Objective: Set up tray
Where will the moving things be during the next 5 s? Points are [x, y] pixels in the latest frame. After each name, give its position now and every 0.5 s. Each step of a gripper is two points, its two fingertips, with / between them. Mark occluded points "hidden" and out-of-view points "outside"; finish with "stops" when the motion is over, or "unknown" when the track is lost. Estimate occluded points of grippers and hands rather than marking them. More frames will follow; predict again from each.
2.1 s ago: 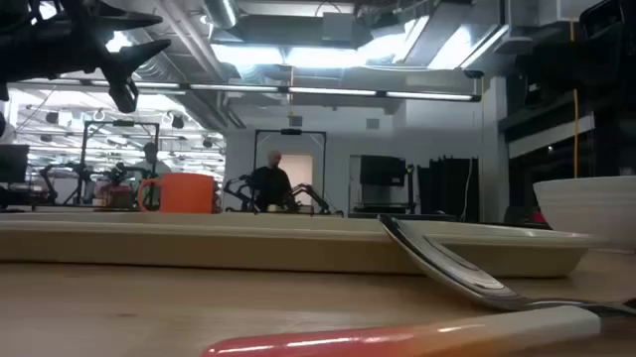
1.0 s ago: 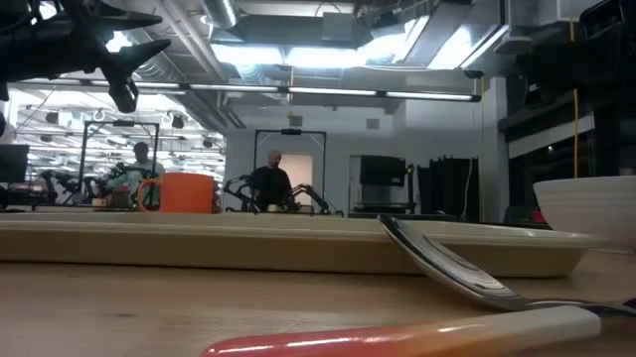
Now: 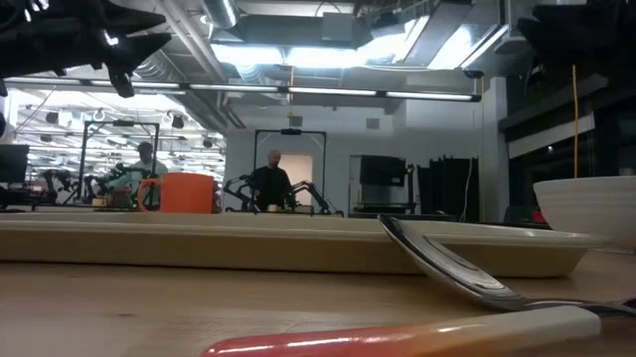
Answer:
orange mug: [182, 195] [182, 195] [182, 195] [182, 195] [182, 195] [182, 195] [182, 195] [185, 190] [191, 182] [196, 174] [196, 177]
robot's left gripper: [172, 38]/[168, 23] [162, 24]/[160, 8] [171, 30]/[176, 21] [125, 91]/[142, 81] [129, 131]/[146, 131] [127, 177]/[144, 178] [141, 189]/[156, 188] [153, 198]/[156, 198] [198, 104]/[200, 102] [160, 135]/[162, 134] [140, 189]/[143, 188]
robot's right gripper: [537, 4]/[523, 17] outside/[523, 7] outside outside outside outside outside outside outside outside outside/[442, 6]

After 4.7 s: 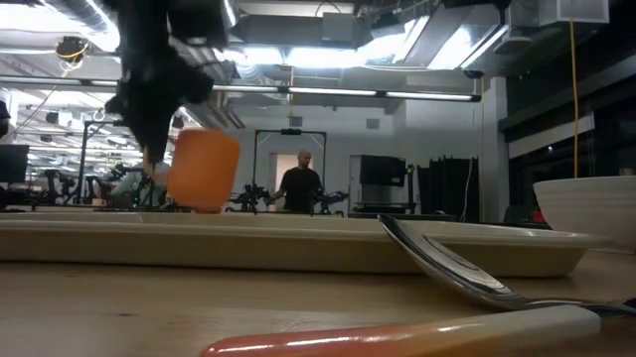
orange mug: [199, 171] [193, 181] [188, 191] stops
dark round plate: [403, 219] [403, 219] [403, 219] [403, 219] [402, 218] [403, 215] [427, 193] [451, 86] [456, 13] [397, 2] [335, 4]
robot's left gripper: [155, 168]/[157, 167] [135, 190]/[142, 189] [161, 157]/[177, 150] [189, 71]/[205, 61] [196, 61]/[213, 51] [199, 61]/[216, 50] [207, 58]/[223, 47] [209, 59]/[223, 51] [207, 61]/[221, 55] [221, 36]/[233, 24] [216, 20]/[228, 5]
robot's right gripper: outside/[445, 4] outside/[439, 12] [439, 82]/[442, 87] [440, 169]/[440, 168] [451, 225]/[446, 222] [449, 239]/[441, 233] [451, 216]/[451, 216] [458, 41]/[458, 41] outside outside outside

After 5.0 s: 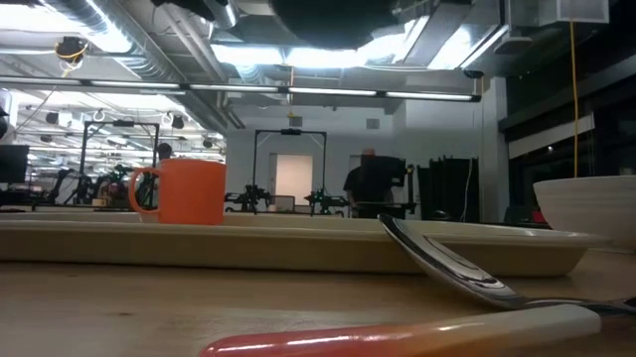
dark round plate: [335, 4] [278, 85] [224, 139] [182, 154] [164, 164] [146, 174] [131, 196] [123, 212] stops
robot's left gripper: [216, 20]/[228, 5] [222, 7]/outside [222, 5]/outside [221, 4]/outside [222, 6]/outside [222, 6]/outside [222, 4]/outside outside [220, 1]/outside stops
robot's right gripper: outside [279, 25]/[279, 26] [277, 161]/[277, 161] [213, 145]/[213, 145] [220, 196]/[220, 196] [188, 192]/[187, 191] [186, 195]/[183, 193] [189, 160]/[185, 158] outside/[320, 7] outside outside

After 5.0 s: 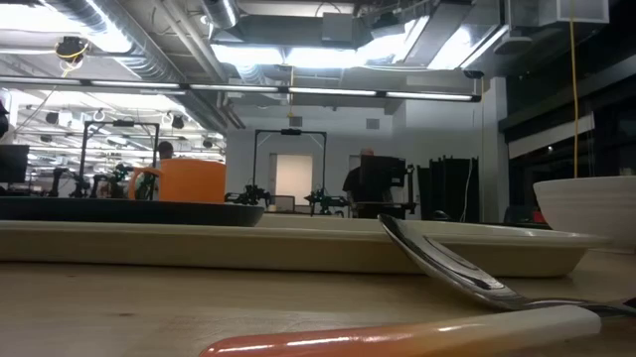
white bowl: [608, 212] [608, 212] [608, 212] [608, 212] [598, 198] [573, 163] [508, 85] [438, 21] [402, 20] [376, 21] [367, 19]
robot's left gripper: [219, 1]/outside [217, 7]/outside [217, 9]/outside [229, 24]/[242, 6] [233, 30]/[247, 13] [234, 29]/[246, 11] [246, 1]/outside outside outside outside [335, 6]/[327, 2]
robot's right gripper: outside [588, 49]/[577, 63] [572, 121]/[567, 129] [567, 168]/[565, 171] [573, 192]/[570, 195] [572, 196]/[572, 197] [483, 84]/[483, 85] [416, 54]/[417, 55] [376, 57]/[376, 57] [370, 53]/[370, 54] [366, 52]/[366, 53]

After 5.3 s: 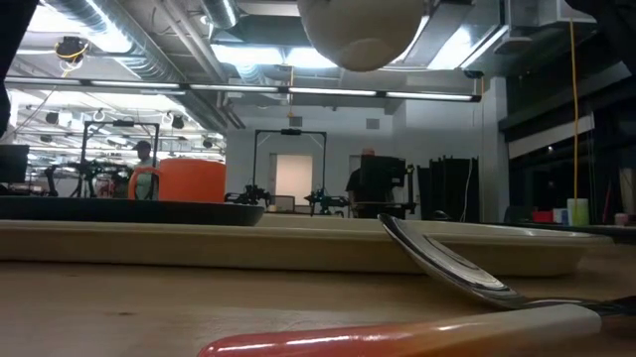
white bowl: [361, 16] [331, 26] [299, 18] [237, 0] hidden [163, 8] [151, 60] [131, 139] [139, 162] stops
robot's left gripper: outside [310, 11]/[310, 11] outside outside outside outside [164, 44]/[164, 44] [158, 145]/[158, 145] [160, 170]/[160, 169] [157, 162]/[165, 144] [229, 43]/[242, 3]
robot's right gripper: [362, 49]/[362, 50] [393, 6]/[393, 18] outside [454, 31]/[462, 41] [437, 9]/[443, 20] [434, 2]/[438, 13] outside/[436, 8] [439, 2]/[439, 13] [446, 13]/[445, 23] [447, 16]/[446, 26] [450, 24]/[448, 35]

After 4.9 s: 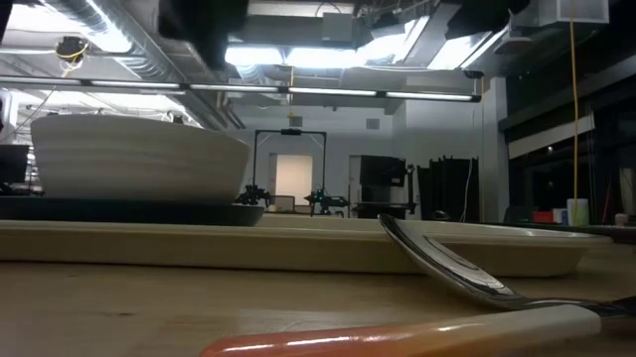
robot's left gripper: [218, 63]/[233, 24] outside outside outside outside stops
robot's right gripper: [449, 26]/[448, 36] outside/[458, 17] [592, 59]/[601, 79] outside outside outside/[594, 230] outside outside outside outside outside

